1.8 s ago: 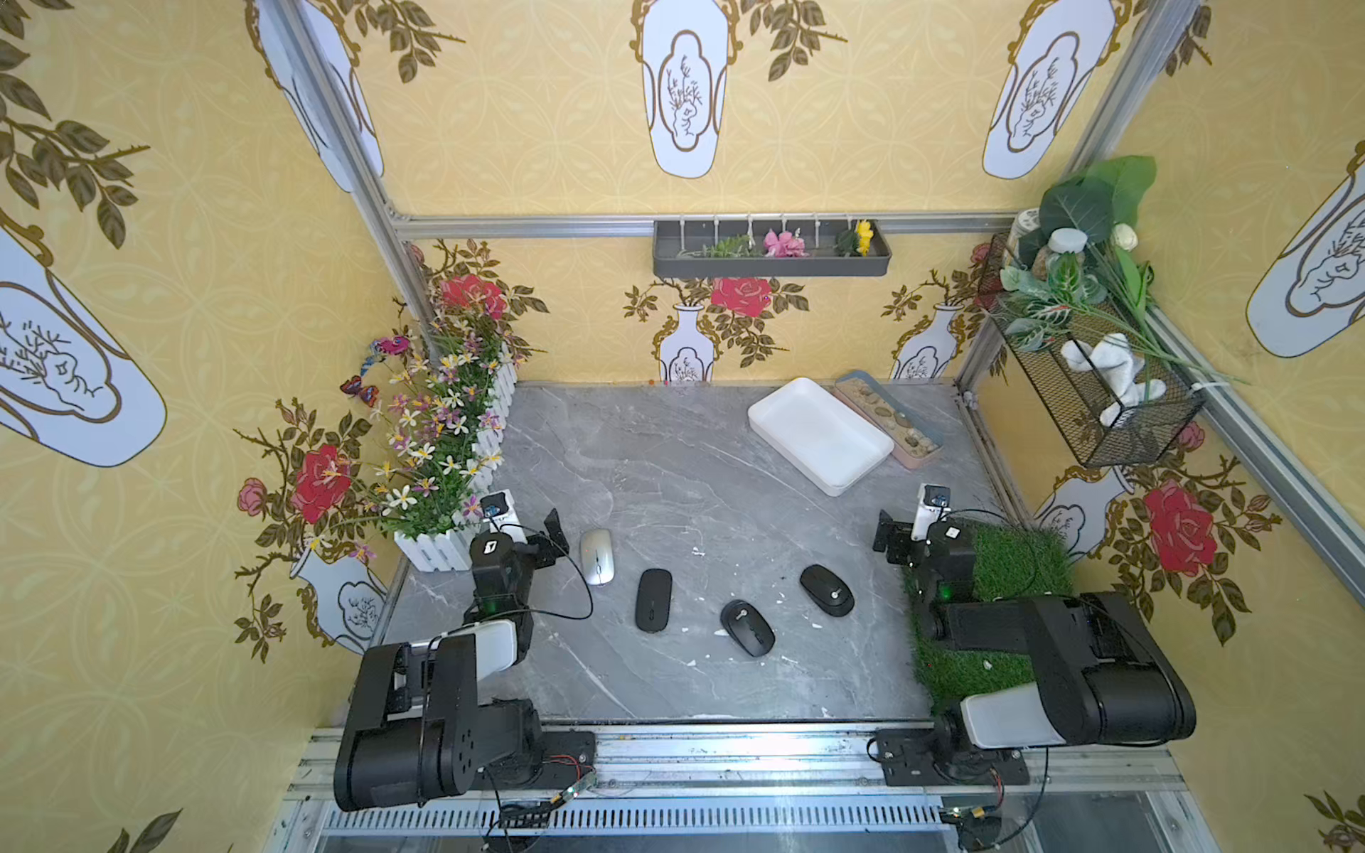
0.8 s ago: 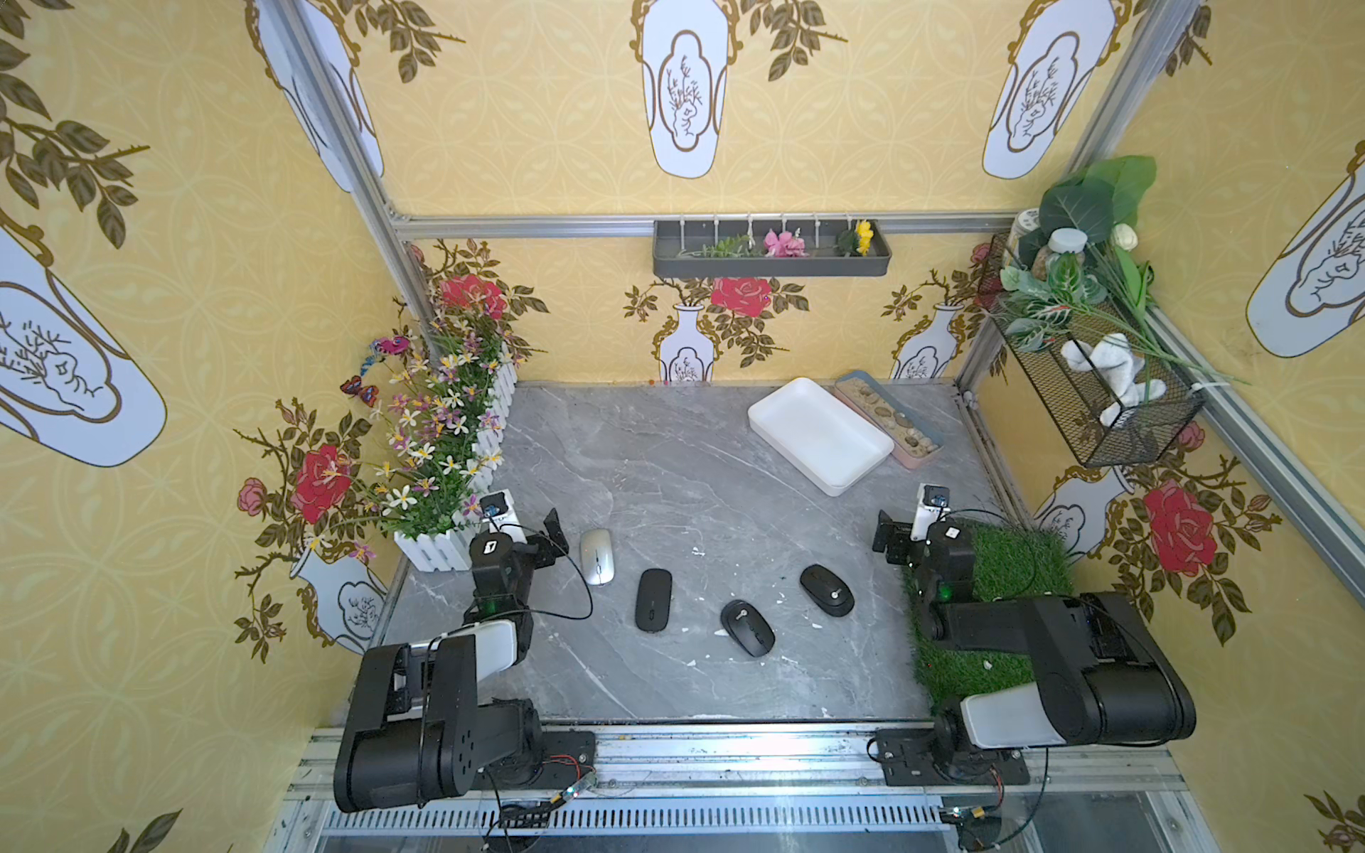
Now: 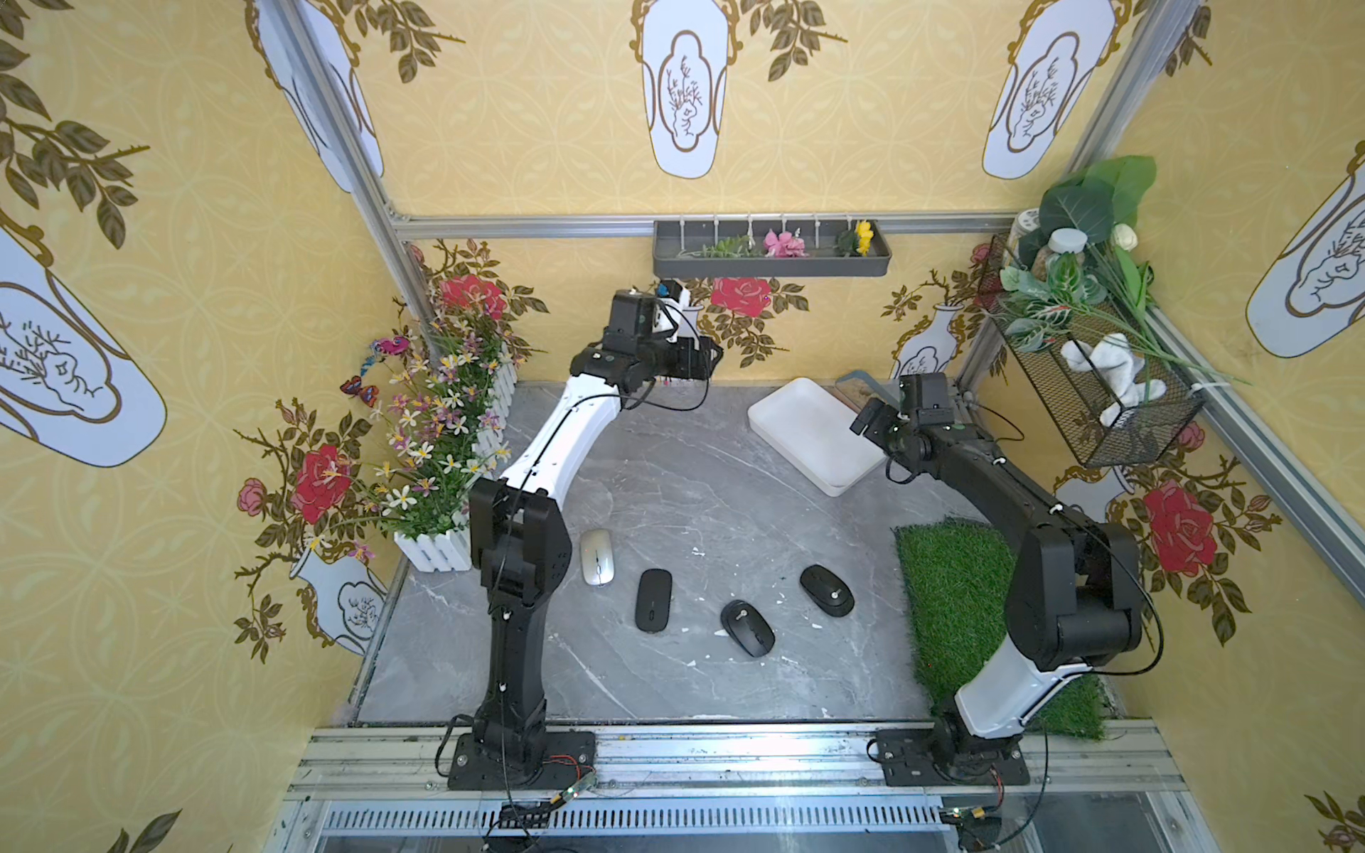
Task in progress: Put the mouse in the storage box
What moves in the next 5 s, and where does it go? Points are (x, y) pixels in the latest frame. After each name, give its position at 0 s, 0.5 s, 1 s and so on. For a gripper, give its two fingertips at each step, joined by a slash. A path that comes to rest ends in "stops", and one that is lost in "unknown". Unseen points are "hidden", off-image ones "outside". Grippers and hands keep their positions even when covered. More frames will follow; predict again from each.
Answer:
white storage box: (821, 435) (821, 435) (821, 435) (767, 452) (717, 467) (715, 481) (714, 495) stops
left gripper: (710, 345)/(721, 358) (729, 377)/(742, 395) (732, 390)/(744, 409) (694, 410)/(706, 429) (657, 435)/(667, 454) (651, 474)/(657, 490) (638, 500)/(648, 513) (591, 546)/(621, 561) (586, 555)/(627, 557) stops
right gripper: (851, 424)/(872, 401) (848, 450)/(871, 431) (847, 463)/(864, 448) (810, 467)/(820, 453) (776, 471)/(778, 458) (774, 485)/(776, 471) (771, 489)/(773, 472) (770, 471)/(774, 448) (766, 476)/(769, 453) (759, 484)/(761, 461) (751, 486)/(753, 463)

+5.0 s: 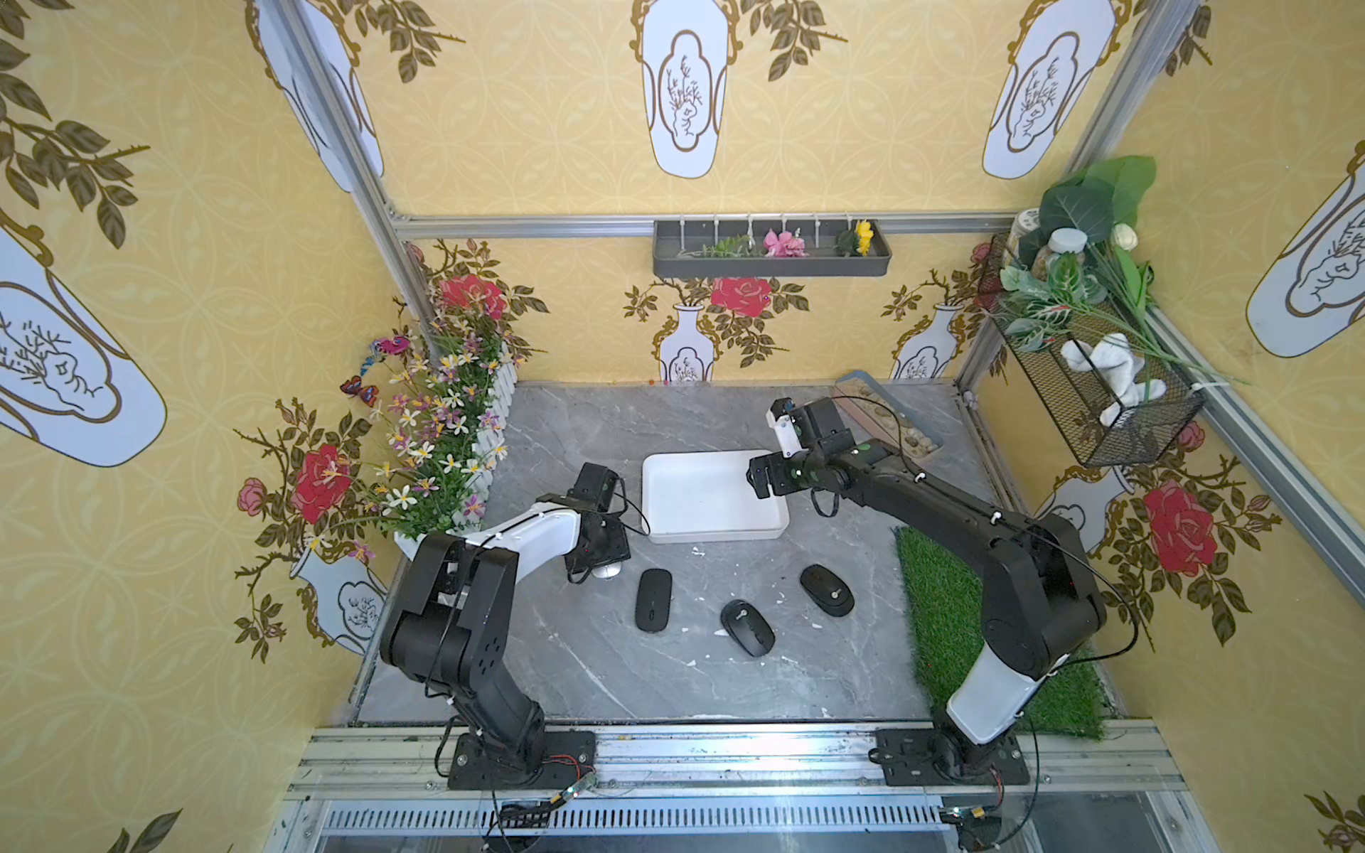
silver mouse: (604, 552) (605, 531) (661, 469) (663, 499) (661, 503) (659, 505) (659, 505) (659, 505) hidden (659, 505) (659, 505)
flat black mouse: (653, 599) (653, 599) (653, 599) (653, 599) (653, 599) (653, 599) (653, 599) (653, 599) (660, 569) (687, 495) (693, 489)
left gripper: (584, 557)/(623, 550) (586, 535)/(624, 529) (642, 469)/(680, 469) (644, 499)/(682, 497) (644, 476)/(687, 474) (636, 505)/(680, 505) (625, 580)/(673, 582) (631, 592)/(674, 593) (641, 563)/(680, 563) (668, 487)/(706, 487) (676, 480)/(713, 480)
right gripper: (751, 486)/(753, 463) (751, 484)/(754, 460) (761, 480)/(764, 456) (774, 486)/(778, 461) (774, 485)/(778, 459) (773, 488)/(777, 464) (769, 498)/(772, 474) (768, 501)/(770, 478) (766, 498)/(769, 475) (769, 497)/(772, 473) (778, 501)/(783, 478)

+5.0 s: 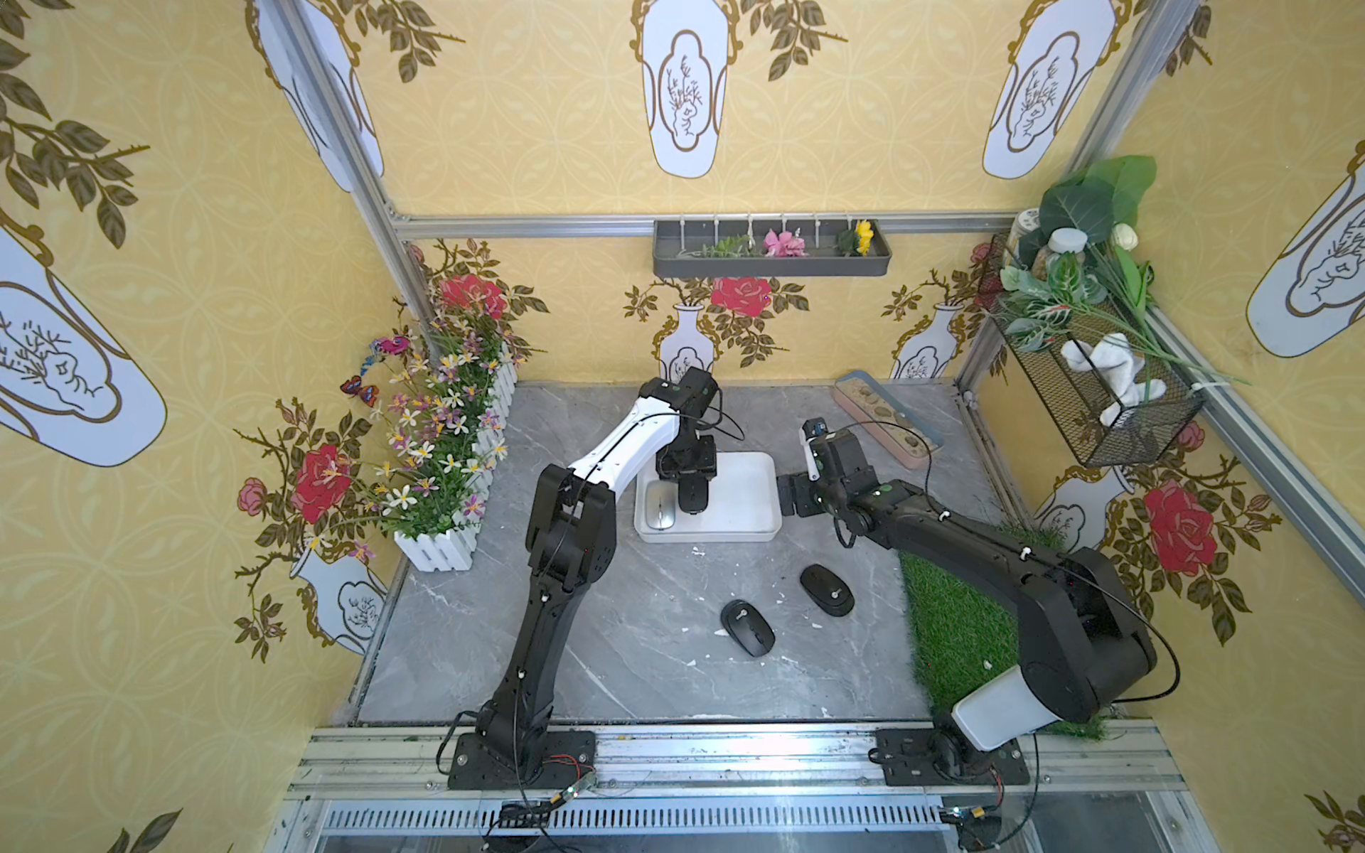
black and grey mouse: (747, 627) (747, 627) (747, 627) (747, 627) (747, 627) (747, 627) (747, 627) (747, 625) (755, 597) (723, 493) (727, 501)
left gripper: (676, 480)/(712, 480) (678, 482)/(714, 482) (672, 488)/(714, 488) (677, 450)/(721, 450) (646, 495)/(661, 508) (610, 533)/(625, 544) (602, 550)/(619, 554) (595, 563)/(614, 563) (600, 558)/(617, 560) (610, 548)/(625, 554) (610, 549)/(626, 554)
right gripper: (778, 501)/(783, 478) (778, 499)/(783, 476) (778, 499)/(783, 476) (778, 496)/(783, 472) (751, 561)/(774, 544) (734, 638)/(768, 610) (729, 635)/(763, 612) (726, 631)/(760, 612) (732, 594)/(766, 580) (704, 486)/(738, 478) (708, 496)/(743, 488)

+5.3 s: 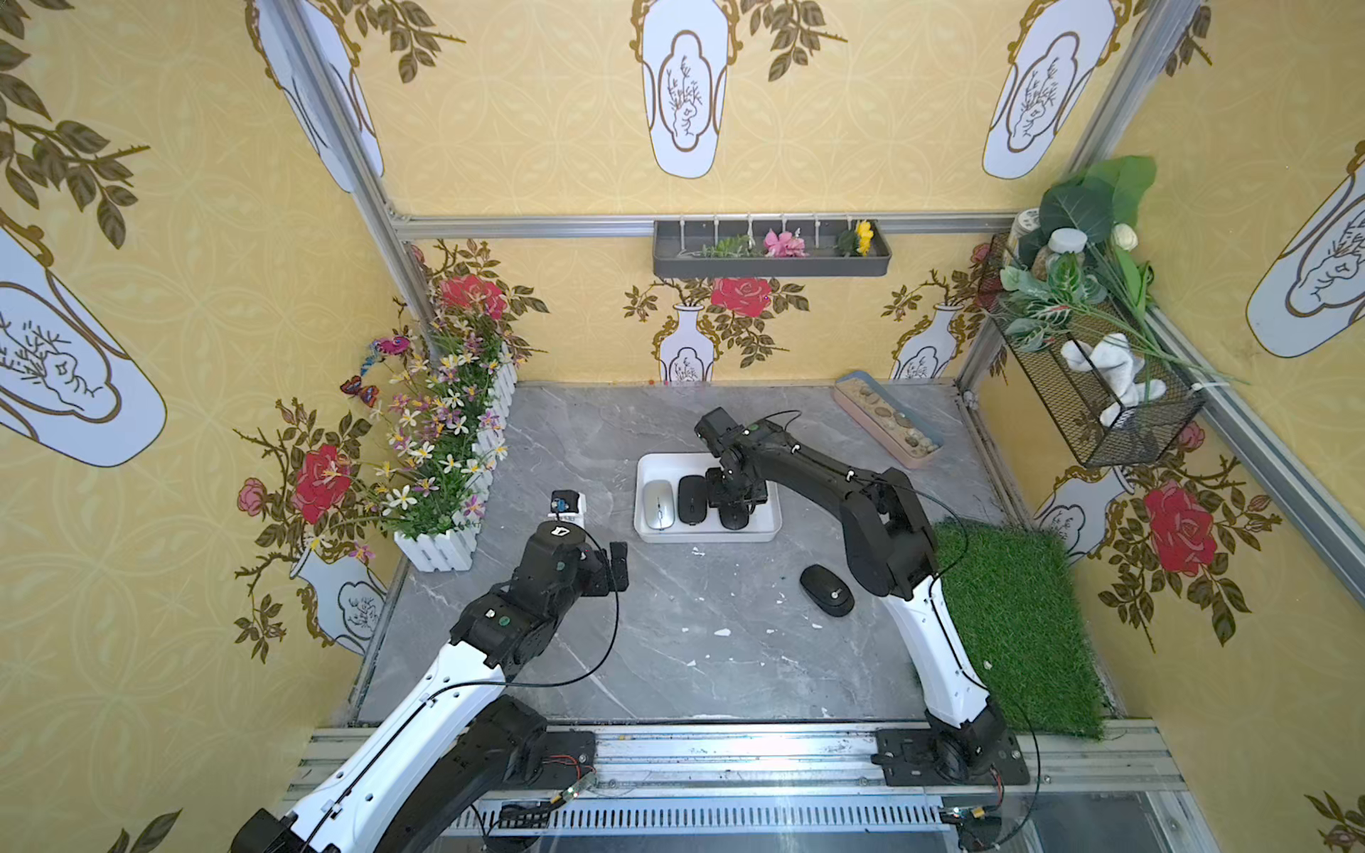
rounded black mouse: (827, 591) (827, 591) (827, 591) (827, 591) (827, 591) (824, 591) (809, 576) (774, 506) (756, 499) stops
left gripper: (610, 550)/(627, 554) (612, 550)/(627, 554) (621, 538)/(636, 545) (636, 526)/(652, 534) (653, 528)/(675, 538) (665, 534)/(695, 542) (664, 535)/(691, 541) (655, 533)/(681, 539) (648, 531)/(673, 536) (638, 524)/(662, 527) (596, 468)/(616, 464)
right gripper: (710, 501)/(747, 495) (706, 501)/(751, 495) (733, 493)/(775, 481) (788, 528)/(822, 509) (793, 580)/(853, 569) (791, 590)/(847, 579) (788, 572)/(826, 563) (753, 501)/(791, 493) (736, 493)/(775, 487) (729, 485)/(776, 479) (752, 435)/(778, 422)

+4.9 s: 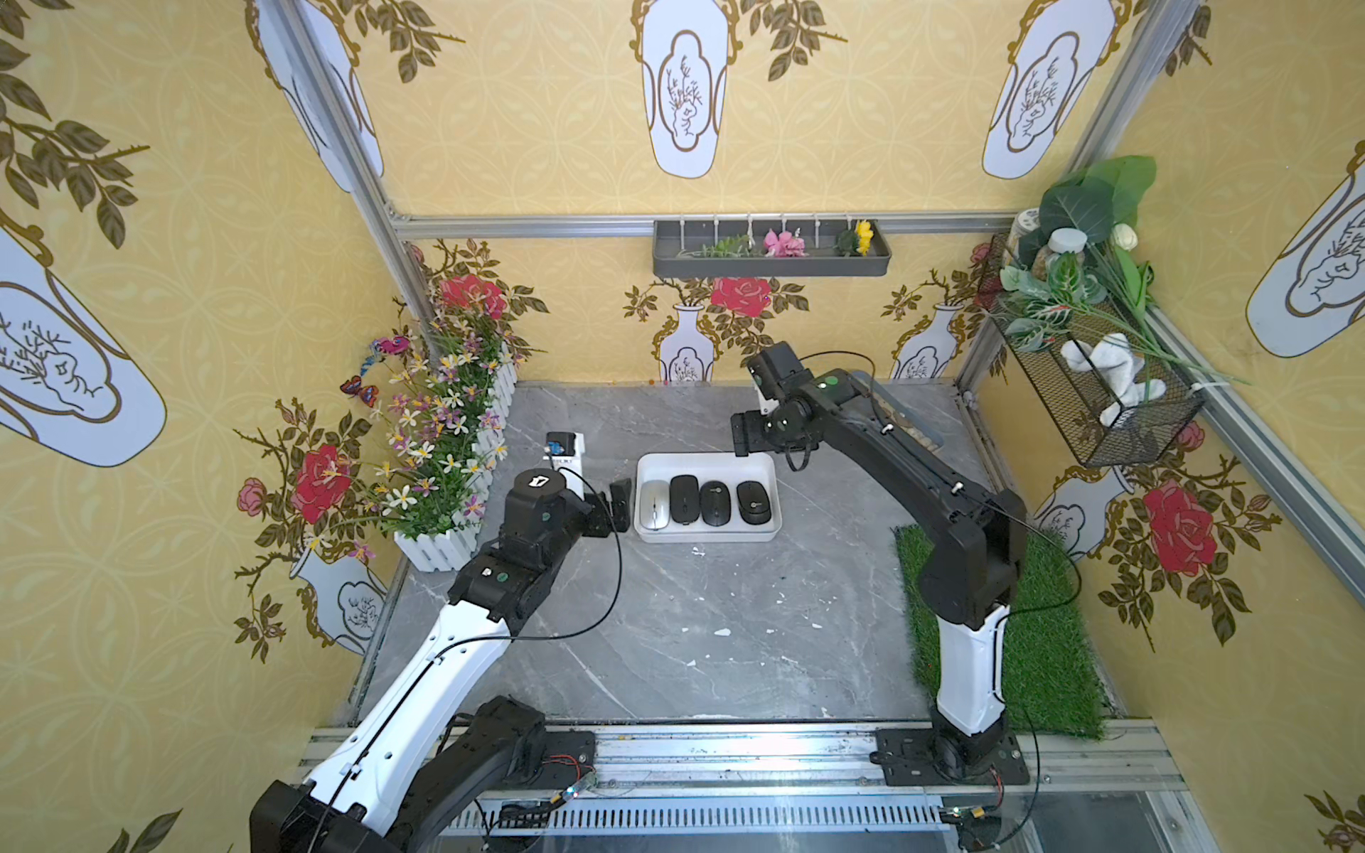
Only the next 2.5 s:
left gripper: (612, 486)/(631, 484) (539, 421)/(563, 411) (520, 523)/(548, 509) (529, 531)/(559, 518) (531, 527)/(561, 514) (523, 522)/(552, 508)
right gripper: (736, 446)/(766, 435) (812, 415)/(826, 394) (852, 510)/(874, 509) (860, 531)/(885, 537) (872, 510)/(900, 522) (866, 516)/(896, 527)

